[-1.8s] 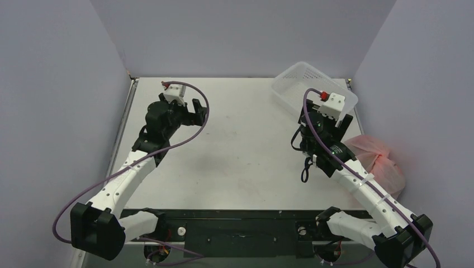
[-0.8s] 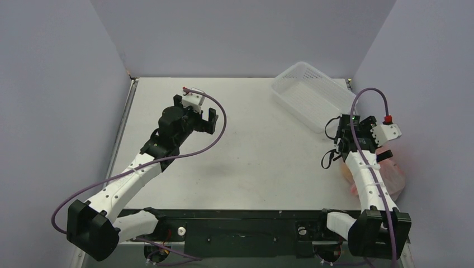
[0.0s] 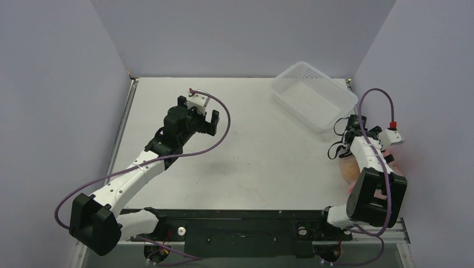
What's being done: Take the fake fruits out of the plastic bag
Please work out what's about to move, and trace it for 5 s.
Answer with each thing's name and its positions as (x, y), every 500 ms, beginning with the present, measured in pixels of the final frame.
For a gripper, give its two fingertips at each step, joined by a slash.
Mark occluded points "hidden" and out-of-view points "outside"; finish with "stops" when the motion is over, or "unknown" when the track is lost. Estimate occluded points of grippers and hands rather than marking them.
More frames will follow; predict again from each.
pink plastic bag: (373, 169) (371, 167) (362, 163) (304, 155) (264, 153) (250, 156) (248, 158) stops
yellow fake lemon: (350, 171) (348, 170) (341, 167) hidden (265, 168) (257, 170) (253, 171) (253, 171) stops
left gripper: (215, 110)/(219, 118) (215, 110)/(219, 118) (215, 110)/(219, 118) (221, 116)/(227, 127) (227, 123)/(234, 135) (235, 131)/(241, 144) (243, 136)/(245, 149) (244, 143)/(243, 151) (243, 146)/(242, 150) (240, 143)/(237, 148) (241, 141)/(237, 150)
right gripper: (378, 128)/(393, 158) (375, 144)/(380, 153) (364, 142)/(367, 146) (297, 142)/(300, 145) (260, 148)/(262, 151) (250, 147)/(246, 160) (258, 147)/(261, 160) (256, 151)/(263, 163) (249, 154)/(257, 165) (253, 151)/(260, 162) (255, 149)/(261, 161)

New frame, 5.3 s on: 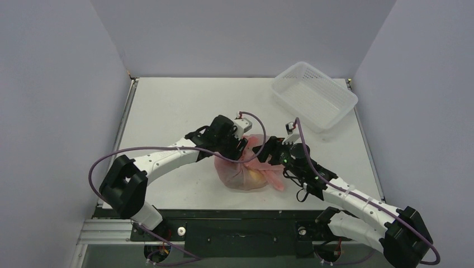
left gripper: (246, 141)/(241, 156) (248, 142)/(243, 159) (249, 152)/(242, 164) (238, 158)/(236, 161) (235, 157)/(233, 160) (235, 156)/(233, 159) (235, 156)/(233, 159) stops
right gripper: (253, 149)/(261, 161) (251, 150)/(259, 163) (252, 147)/(258, 160) (252, 147)/(258, 159) (243, 154)/(250, 166) (242, 152)/(249, 165) (240, 151)/(247, 163) (240, 151)/(246, 161) (248, 147)/(252, 154) (266, 139)/(267, 142) (278, 136)/(279, 142)

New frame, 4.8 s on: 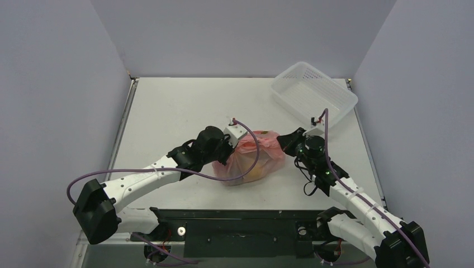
pink plastic bag: (249, 158) (249, 157) (248, 157) (243, 156) (241, 157) (240, 160) (239, 162) (239, 162) (241, 159) (244, 154) (244, 154)
left gripper: (233, 153)/(230, 156) (233, 153)/(230, 156) (233, 153)/(230, 156) (235, 152)/(232, 157) (241, 146)/(238, 158) (237, 143)/(234, 154) (238, 147)/(235, 153) (235, 148)/(232, 152) (224, 146)/(222, 150) (215, 144)/(213, 147) (215, 144)/(213, 147)
right gripper: (277, 137)/(278, 140) (279, 135)/(283, 145) (263, 139)/(266, 151) (252, 139)/(254, 149) (253, 137)/(255, 142) (251, 144)/(253, 147) (246, 147)/(247, 150) (246, 147)/(247, 150) (255, 142)/(257, 145) (270, 137)/(271, 141) (261, 140)/(269, 155)

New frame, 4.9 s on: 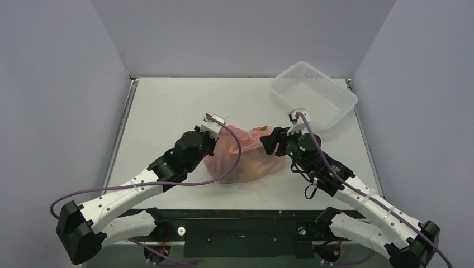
pink plastic bag: (244, 154) (244, 154) (244, 153) (243, 152) (244, 150) (254, 147) (256, 148) (257, 148) (257, 148) (237, 123) (212, 113)
yellow fake lemon: (253, 171) hidden (253, 171) (253, 171) (254, 170) (264, 164) (268, 162) (270, 161) (269, 162) (243, 146) (199, 123)
left gripper: (215, 144)/(213, 147) (215, 144)/(213, 147) (215, 144)/(213, 147) (215, 144)/(213, 147) (215, 144)/(213, 147) (217, 144)/(216, 148) (219, 139)/(229, 150) (230, 124)/(242, 134) (239, 110)/(247, 114) (199, 89)/(201, 92) (182, 113)/(182, 117)
right gripper: (261, 138)/(268, 154) (260, 148)/(278, 158) (259, 139)/(276, 149) (260, 129)/(276, 140) (265, 125)/(270, 128) (296, 109)/(297, 112) (285, 114)/(287, 117) (282, 116)/(284, 119) (281, 116)/(283, 119) (269, 84)/(271, 87) (246, 75)/(247, 77)

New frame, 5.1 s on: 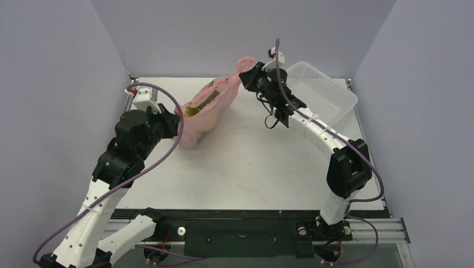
pink plastic bag: (205, 112) (215, 134) (212, 135) (212, 136) (212, 136) (212, 137) (211, 137) (210, 136) (211, 138) (209, 141) (209, 142)
yellow fake lemon: (187, 116) (223, 143) (223, 141) (223, 141) (223, 141) (223, 140) (222, 140) (222, 140) hidden (223, 145) (223, 145)
round dark green fake melon: (210, 98) hidden hidden hidden hidden hidden hidden (221, 115) (218, 119) (216, 122) (217, 124)
green fake grapes: (193, 111) hidden hidden hidden hidden hidden hidden hidden (203, 127) (204, 133) (204, 134)
left gripper: (179, 121)/(179, 125) (198, 162)/(199, 165) (207, 172)/(207, 175) (208, 172)/(208, 175) (205, 164)/(209, 170) (196, 122)/(210, 144) (209, 111)/(214, 129) (202, 103)/(205, 108) (191, 106)/(196, 113) (174, 111)/(189, 129) (169, 127)/(189, 146)
right gripper: (239, 73)/(241, 76) (265, 125)/(266, 129) (253, 143)/(257, 154) (221, 148)/(226, 158) (223, 157)/(228, 163) (227, 165)/(228, 168) (230, 162)/(231, 165) (237, 163)/(238, 166) (239, 163)/(240, 167) (235, 161)/(240, 173) (223, 170)/(232, 184)

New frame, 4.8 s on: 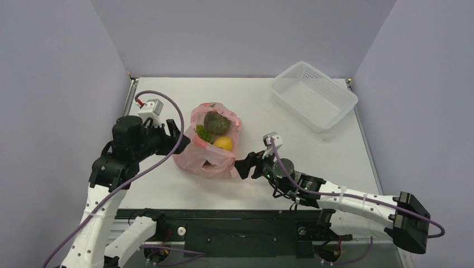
pink plastic bag: (208, 141) (211, 144) (213, 146) stops
left gripper: (171, 120)/(190, 140) (165, 138)/(188, 156) (167, 151)/(193, 169) (185, 156)/(209, 178) (200, 157)/(223, 182) (209, 173)/(216, 183) (207, 187)/(208, 190) (206, 192)/(206, 195) (205, 191)/(205, 194) stops
right gripper: (236, 162)/(243, 178) (204, 182)/(216, 194) (191, 187)/(206, 198) (215, 165)/(229, 180) (229, 158)/(238, 173) (232, 154)/(236, 162) (238, 157)/(239, 163) (233, 165)/(237, 179) (222, 152)/(228, 164) (213, 142)/(220, 153) (215, 139)/(221, 150)

